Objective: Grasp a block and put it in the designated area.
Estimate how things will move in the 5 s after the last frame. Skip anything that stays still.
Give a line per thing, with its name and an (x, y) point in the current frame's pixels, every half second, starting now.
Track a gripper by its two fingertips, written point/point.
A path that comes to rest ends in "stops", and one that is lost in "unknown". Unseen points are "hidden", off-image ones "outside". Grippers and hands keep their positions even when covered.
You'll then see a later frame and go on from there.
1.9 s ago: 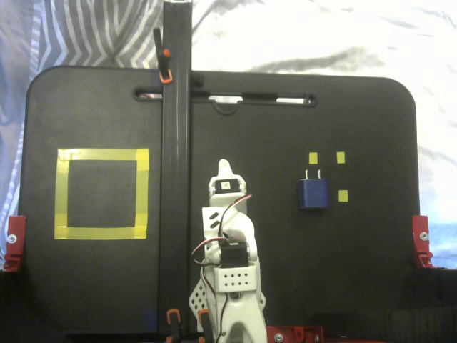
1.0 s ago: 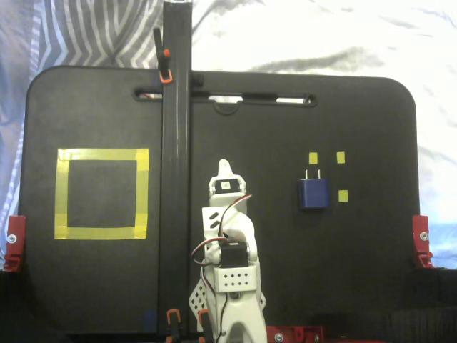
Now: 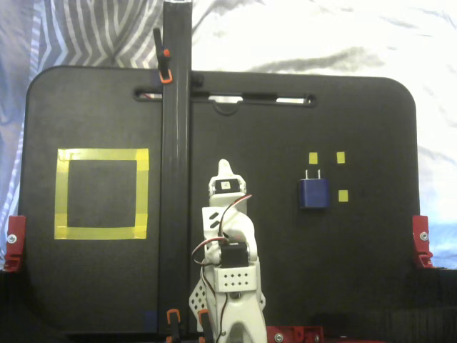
white robot gripper: (224, 161)/(224, 164) (222, 161)/(222, 164) (222, 161)/(223, 164) (230, 157)/(230, 161) (243, 142)/(245, 147) (262, 156)/(267, 159) (287, 171)/(293, 174) (310, 184)/(315, 186) (319, 189)/(325, 191) (319, 191)/(332, 194) (289, 189)/(331, 195)

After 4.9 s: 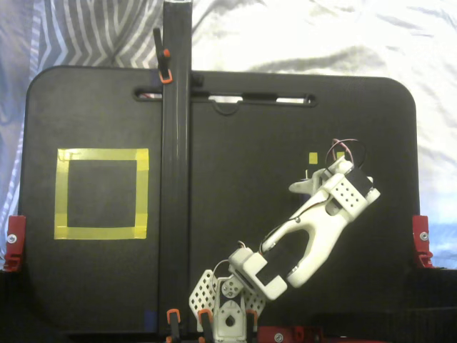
white robot gripper: (290, 188)/(331, 195) (286, 192)/(331, 196) (290, 193)/(330, 195) (295, 195)/(329, 195) (296, 192)/(327, 191) (280, 178)/(310, 182) (258, 161)/(287, 170) (216, 150)/(243, 163) (155, 155)/(184, 164) (116, 175)/(145, 176) (94, 188)/(125, 185)

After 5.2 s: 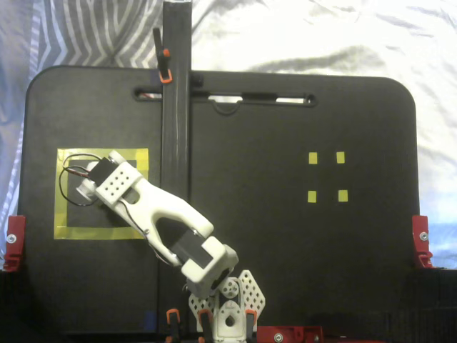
white robot gripper: (90, 191)/(122, 188) (91, 191)/(124, 188) (89, 190)/(124, 188) (89, 181)/(116, 176) (89, 173)/(109, 165) (97, 155)/(107, 149) (134, 109)/(141, 104) (208, 74)/(212, 75) (239, 79)/(239, 83) (235, 114)/(235, 117) (233, 135)/(233, 139)

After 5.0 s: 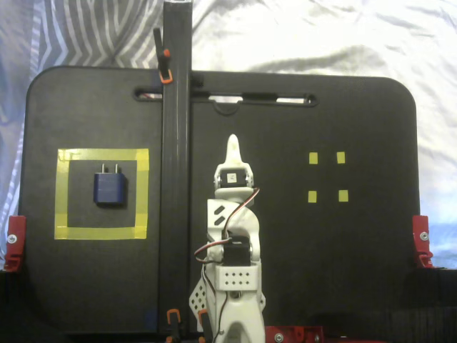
white robot gripper: (233, 135)/(233, 139) (232, 144)/(232, 148) (230, 154)/(230, 158) (229, 161)/(229, 165) stops

